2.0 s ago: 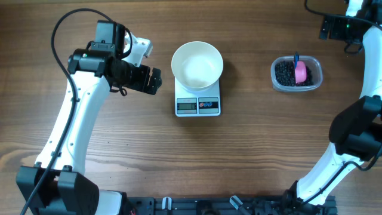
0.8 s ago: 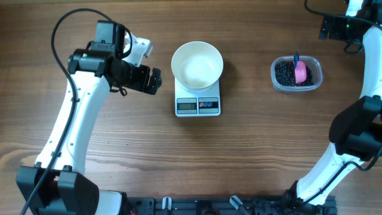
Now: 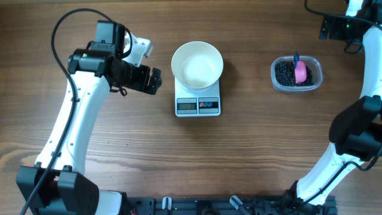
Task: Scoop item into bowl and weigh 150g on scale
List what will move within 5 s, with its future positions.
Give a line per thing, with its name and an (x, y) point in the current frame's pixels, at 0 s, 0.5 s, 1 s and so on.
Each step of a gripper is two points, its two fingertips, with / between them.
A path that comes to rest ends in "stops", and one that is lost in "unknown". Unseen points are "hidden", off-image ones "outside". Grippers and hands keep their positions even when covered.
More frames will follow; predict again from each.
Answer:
robot's left gripper: (132, 74)/(160, 83) (132, 74)/(160, 83) (132, 74)/(160, 83) (132, 74)/(160, 83) (132, 74)/(160, 83) (132, 74)/(160, 83) (132, 74)/(160, 83) (132, 74)/(160, 83) (133, 76)/(160, 86) (154, 91)/(162, 118) (154, 77)/(160, 105)

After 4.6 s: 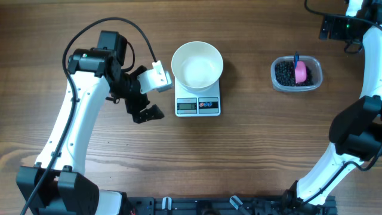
robot's left gripper: (155, 88)/(162, 115) (153, 77)/(159, 105) (161, 77)/(164, 106) (164, 78)/(166, 106) stops
robot's right gripper: (321, 31)/(353, 34) (321, 30)/(353, 34) (321, 30)/(353, 34) (322, 30)/(353, 34) (322, 30)/(353, 34) (321, 31)/(353, 34) (320, 27)/(351, 31) (313, 26)/(345, 29) (277, 47)/(308, 45) (288, 56)/(303, 57) (293, 64)/(297, 64)

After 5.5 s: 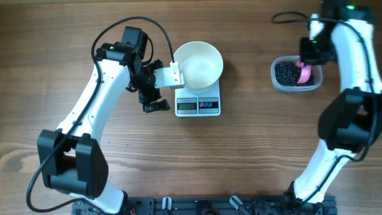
pink scoop with blue handle: (304, 70) (303, 70) (301, 69) (301, 69) (300, 70) (302, 69) (305, 68) (309, 69) (306, 62) (284, 47) (248, 40)
robot's right gripper: (307, 63)/(308, 63) (313, 60)/(314, 60) (298, 58)/(299, 58) (301, 57)/(302, 57) (302, 56)/(302, 56) (305, 57)/(305, 57) (318, 54)/(318, 55) (322, 57)/(322, 57) (319, 50)/(320, 51) (304, 36)/(304, 36) (255, 21)/(255, 21)

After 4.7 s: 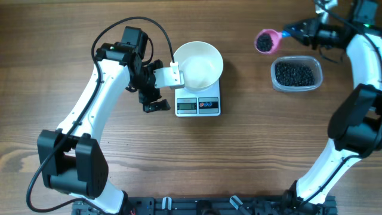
pink scoop with blue handle: (270, 40) (234, 40) (213, 48) (202, 59) (205, 51) (200, 46) (199, 45) (210, 36) (222, 26) (276, 39) (310, 61)
robot's right gripper: (283, 28)/(284, 28) (241, 22)/(241, 22) (217, 36)/(217, 36) (204, 48)/(204, 47) (206, 41)/(206, 41) (199, 45)/(199, 44) (198, 45)/(198, 44) (198, 45)/(199, 45) (199, 31)/(199, 31) (301, 26)/(302, 26) (309, 52)/(310, 51)

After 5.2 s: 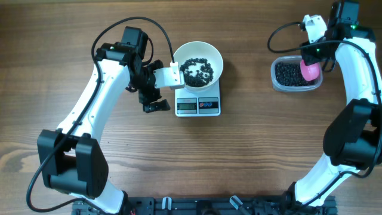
pink scoop with blue handle: (310, 67) (302, 70) (297, 69) (305, 68) (309, 62) (293, 54) (277, 46) (254, 40) (214, 42) (201, 46) (201, 40)
robot's right gripper: (307, 54)/(307, 54) (295, 56)/(295, 56) (295, 55)/(296, 55) (315, 54)/(315, 55) (325, 52)/(325, 52) (323, 49)/(323, 49) (313, 39)/(313, 39) (265, 25)/(265, 25) (216, 30)/(217, 30) (207, 36)/(207, 36) (208, 36)/(208, 35)

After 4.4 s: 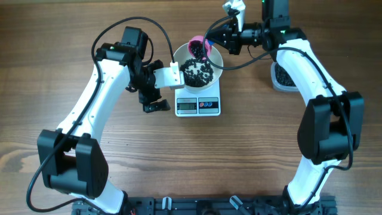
pink scoop with blue handle: (201, 47) (201, 41) (202, 35) (203, 29) (223, 31) (311, 44) (309, 68) (309, 67) (310, 66) (304, 69) (297, 71)
robot's right gripper: (207, 36)/(207, 36) (208, 36)/(208, 35) (209, 31)/(209, 30) (208, 31)/(208, 31) (231, 15)/(231, 15) (319, 30)/(320, 30) (310, 55)/(311, 55) (307, 64)/(311, 65) (310, 59)/(311, 59) (300, 60)/(301, 60) (297, 56)/(297, 56)

